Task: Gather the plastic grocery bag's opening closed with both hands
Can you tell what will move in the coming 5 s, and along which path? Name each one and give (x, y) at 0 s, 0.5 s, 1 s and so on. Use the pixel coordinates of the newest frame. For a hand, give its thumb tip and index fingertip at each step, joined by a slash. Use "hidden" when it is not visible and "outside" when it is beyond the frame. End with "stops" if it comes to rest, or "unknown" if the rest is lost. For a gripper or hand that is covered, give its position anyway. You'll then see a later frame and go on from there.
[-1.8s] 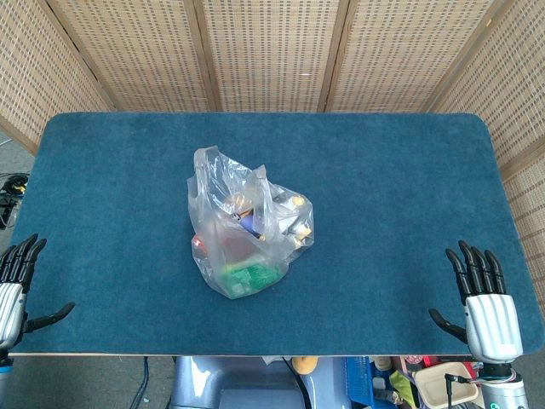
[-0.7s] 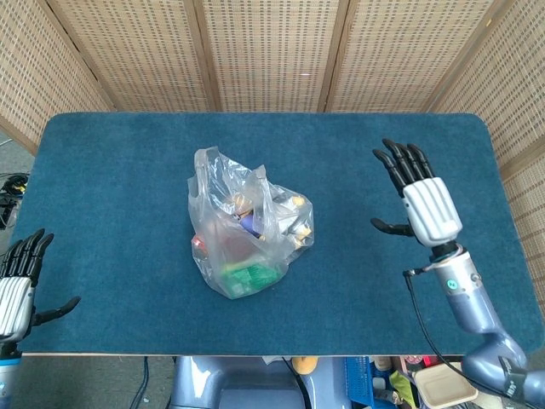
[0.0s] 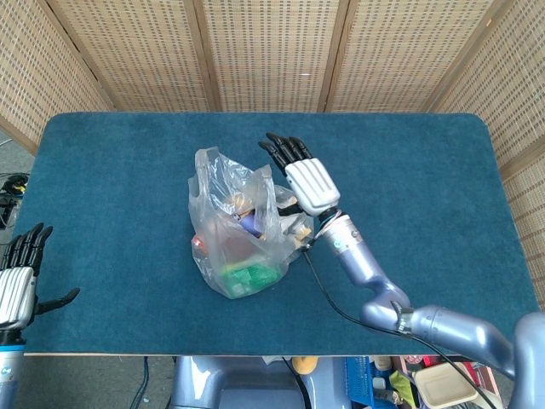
left robot hand: (78, 290)/(52, 228) (75, 286)/(47, 224) (76, 285)/(48, 223) (89, 278)/(64, 213) (114, 257)/(101, 194) (125, 233)/(139, 172) (124, 210)/(164, 159) (146, 207)/(186, 164) (163, 208)/(203, 170) (192, 215)/(223, 176) (187, 222)/(217, 177)
right robot hand: (274, 210)/(259, 142) (229, 200)/(230, 130) (214, 190)/(220, 127) (236, 172)/(228, 131) (244, 173)/(231, 137) (247, 178)/(232, 143) (249, 179)/(234, 144) (252, 179)/(237, 145) stops

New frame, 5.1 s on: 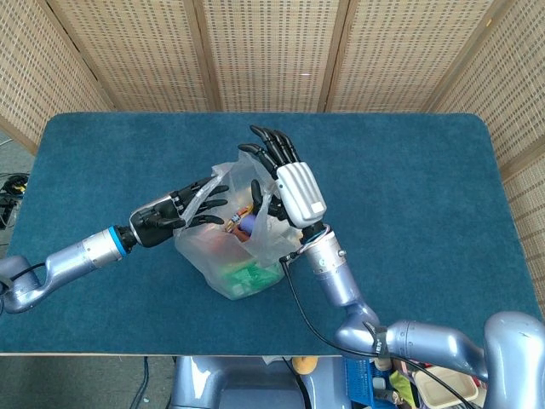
clear plastic grocery bag: (244, 228) (246, 228) (248, 233) (250, 236) (251, 239) (251, 241) (251, 241) (251, 239) stops
left robot hand: (184, 223)/(215, 176) (202, 230)/(237, 184) (207, 251)/(243, 190) (220, 259)/(255, 196) (232, 265)/(269, 203) (252, 271)/(291, 211) (265, 276)/(301, 214) (279, 271)/(316, 209) (287, 269)/(320, 207) (287, 267)/(317, 204) (286, 265)/(316, 202)
right robot hand: (255, 181)/(238, 147) (251, 181)/(235, 149) (244, 180)/(226, 147) (233, 180)/(214, 148) (220, 180)/(198, 147) (212, 182)/(190, 150) (209, 181)/(187, 149) (201, 199)/(178, 156) (219, 216)/(198, 137) (253, 216)/(239, 139) (293, 209)/(291, 131)

